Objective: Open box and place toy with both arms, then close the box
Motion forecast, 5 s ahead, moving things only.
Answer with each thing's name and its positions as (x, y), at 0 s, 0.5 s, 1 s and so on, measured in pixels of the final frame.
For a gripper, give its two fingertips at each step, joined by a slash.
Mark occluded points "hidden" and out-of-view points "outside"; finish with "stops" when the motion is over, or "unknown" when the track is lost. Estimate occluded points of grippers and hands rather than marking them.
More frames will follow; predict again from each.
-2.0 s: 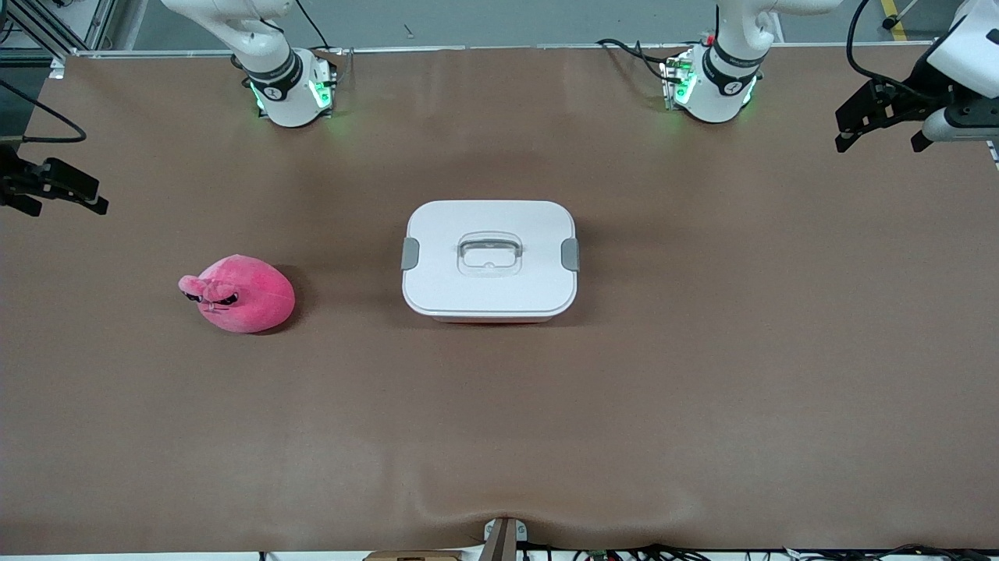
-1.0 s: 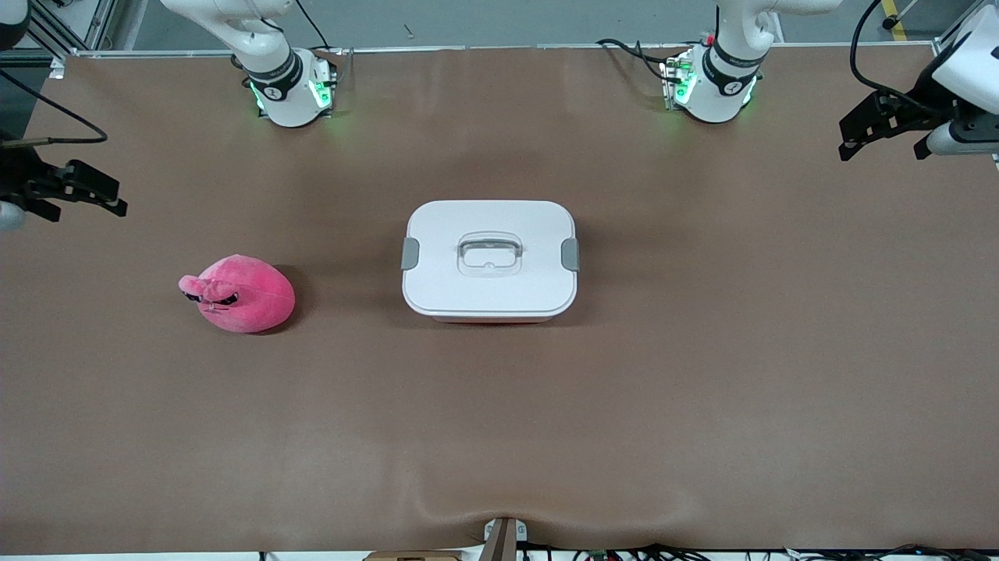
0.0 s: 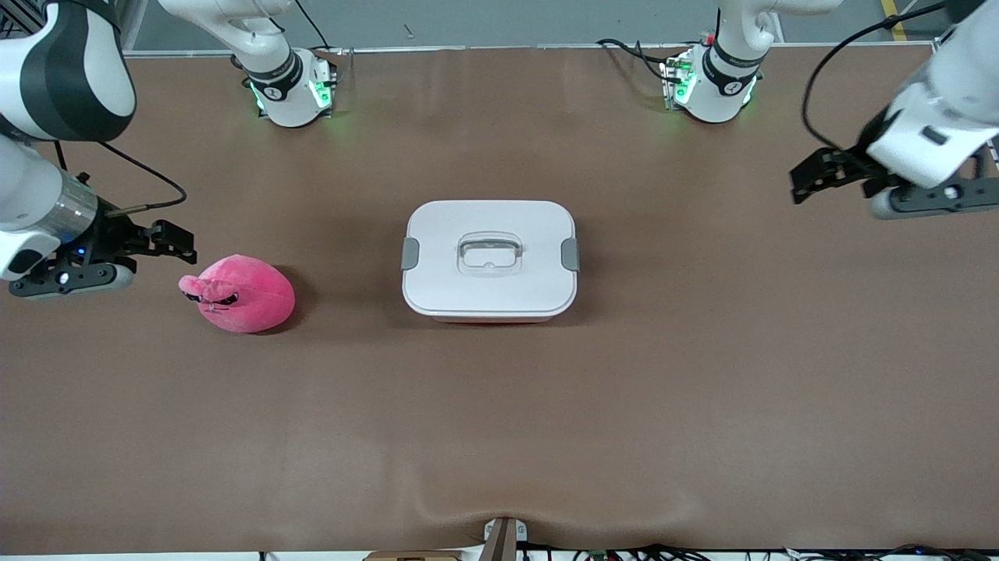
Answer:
pink plush toy: (242, 295) (242, 295) (242, 295) (242, 295) (242, 295) (243, 295) (245, 299) (233, 290) (237, 294) (253, 293) (267, 289)
robot's left gripper: (799, 198)/(864, 192) (745, 215)/(806, 206) (683, 225)/(736, 204) (619, 243)/(652, 204) (544, 247)/(557, 201) (514, 238)/(516, 201) (493, 243)/(492, 212) (486, 243)/(486, 221) (482, 247)/(482, 228) (484, 251)/(484, 234) (484, 251)/(484, 238)
robot's right gripper: (135, 267)/(191, 258) (154, 269)/(207, 260) (181, 281)/(230, 273) (192, 296)/(234, 289) (190, 292)/(225, 287) (207, 291)/(221, 289) (210, 286)/(213, 286) (194, 273)/(196, 273) (193, 272)/(195, 271) (210, 268)/(212, 266) (234, 262)/(236, 260)

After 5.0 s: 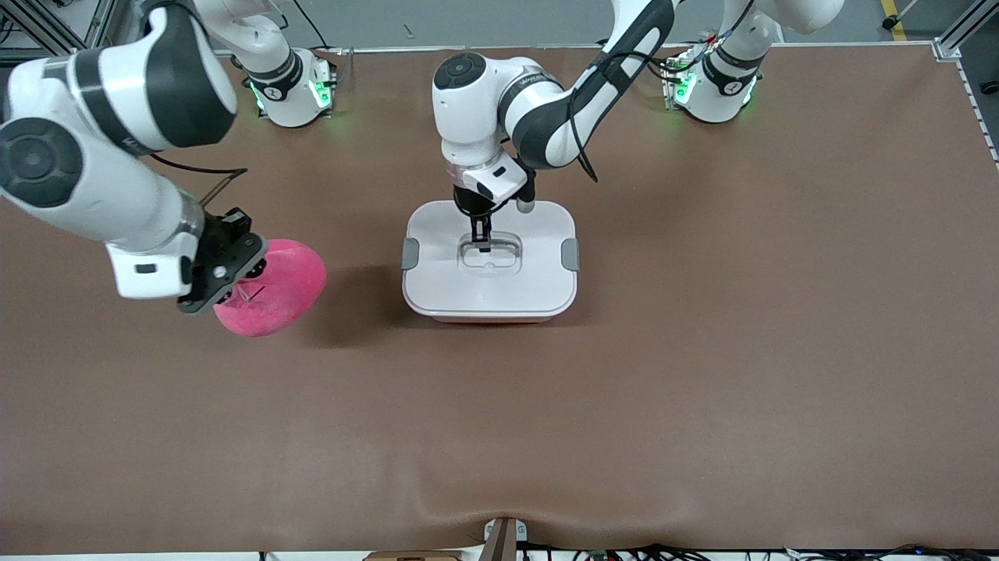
pink plush toy: (268, 288) (289, 280) (266, 290) (277, 281) (294, 280) (311, 278) (344, 270) (392, 256) (427, 250) stops
white box lid with grey handle: (490, 257) (490, 257) (490, 257) (493, 254) (500, 247) (507, 240) (547, 248) (613, 267) (660, 283) (691, 294) (703, 297)
robot's left gripper: (484, 251)/(484, 238) (485, 249)/(485, 242) (484, 247)/(484, 244) (484, 247)/(484, 245) (484, 241)/(484, 238) (490, 226)/(490, 224) (535, 230)/(535, 227) (613, 257)/(614, 254) (653, 272)/(654, 269) (691, 286)/(693, 283) (702, 289)/(704, 286)
robot's right gripper: (236, 262)/(238, 260) (245, 261)/(246, 259) (224, 263)/(225, 261) (236, 261)/(237, 259) (251, 261)/(252, 258) (269, 257)/(269, 254) (319, 247)/(318, 244) (372, 227)/(371, 225) (417, 207)/(415, 205) stops

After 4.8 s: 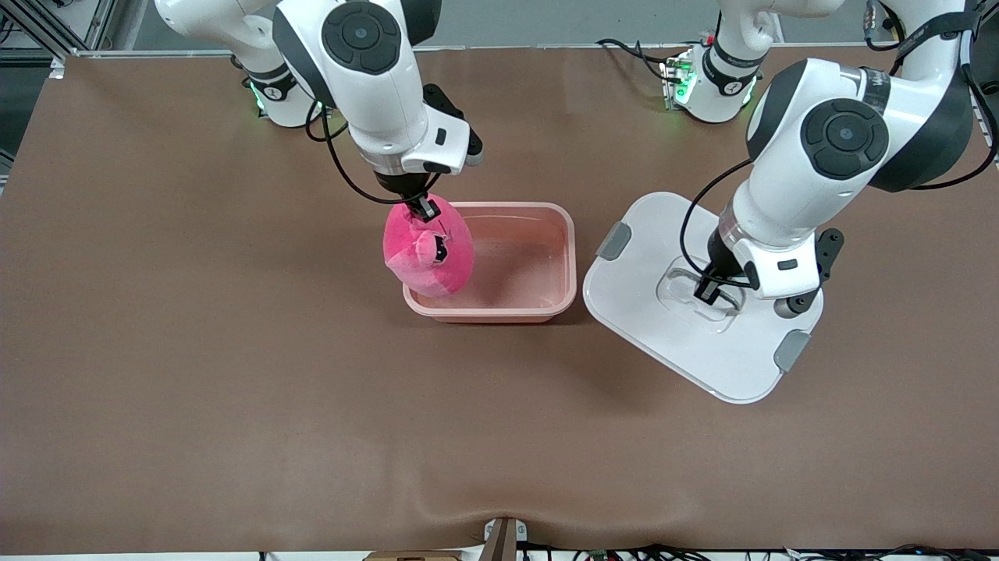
pink plush toy: (428, 246) (428, 248) (430, 250) (486, 268) (504, 273) (504, 273) (504, 273) (504, 273) hidden hidden hidden
white box lid with grey handle: (702, 296) (704, 298) (706, 301) (706, 301) (704, 301) (666, 291) (609, 279) (560, 266) (527, 257) (506, 257) (494, 251)
robot's left gripper: (702, 288)/(704, 285) (703, 291)/(705, 288) (704, 292)/(706, 289) (709, 294)/(711, 291) (707, 293)/(709, 290) (665, 279)/(667, 276) (612, 273)/(613, 270) (557, 257)/(557, 254) (526, 244)/(526, 242) (502, 244)/(502, 241) (488, 237)/(488, 235)
robot's right gripper: (417, 211)/(416, 209) (418, 216)/(417, 214) (418, 217)/(416, 215) (425, 229)/(411, 200) (376, 257)/(364, 206) (270, 276)/(286, 222) (213, 267)/(255, 221) (164, 244)/(221, 213) (65, 237)/(129, 220) (56, 199)/(117, 196) (38, 194)/(101, 192)

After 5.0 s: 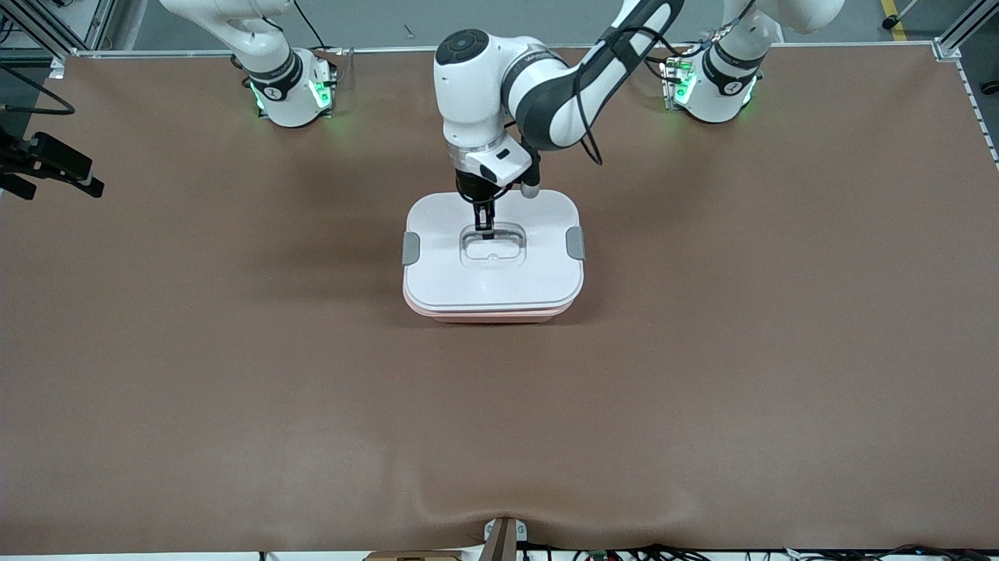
robot's left gripper: (488, 237)/(488, 235) (488, 244)/(488, 241) (485, 245)/(485, 243) (483, 244)/(484, 242) (484, 245)/(484, 242) (486, 251)/(487, 242) (486, 246)/(492, 213) (529, 232)/(541, 190) (634, 255)/(657, 209) (728, 274)/(767, 235) (777, 264)/(831, 239)
robot's right gripper: (37, 194)/(100, 192) (17, 194)/(81, 193) (16, 192)/(82, 192) (17, 193)/(83, 193) stops

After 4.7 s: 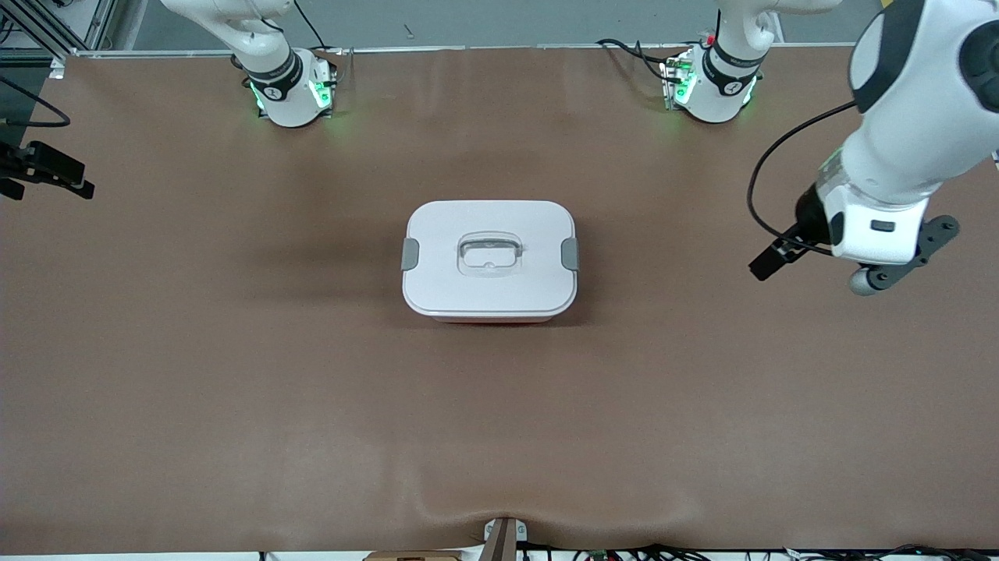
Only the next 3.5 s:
robot's left gripper: (757, 274)/(802, 240) (787, 255)/(845, 234) (846, 206)/(913, 193) (851, 186)/(918, 178) (843, 182)/(910, 175) stops

